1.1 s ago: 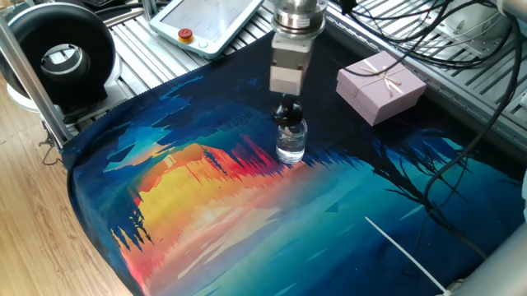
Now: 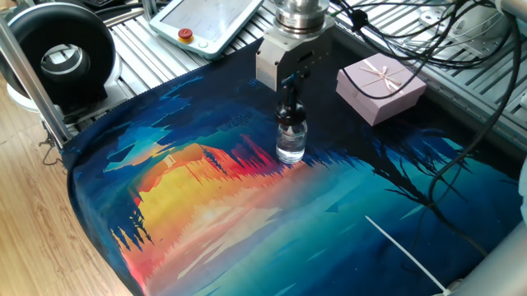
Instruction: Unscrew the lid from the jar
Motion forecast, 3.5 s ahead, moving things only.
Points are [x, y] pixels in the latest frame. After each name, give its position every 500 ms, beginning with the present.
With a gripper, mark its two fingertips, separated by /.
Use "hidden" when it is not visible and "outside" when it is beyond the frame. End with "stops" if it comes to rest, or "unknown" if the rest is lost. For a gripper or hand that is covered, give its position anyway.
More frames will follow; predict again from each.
black jar lid: [290, 113] [292, 113] [291, 113] [294, 120] [298, 120] stops
robot gripper: [287, 109]/[293, 105] [289, 109]/[295, 106] [289, 108]/[295, 106] [292, 115]/[299, 112] [295, 116]/[302, 113] stops

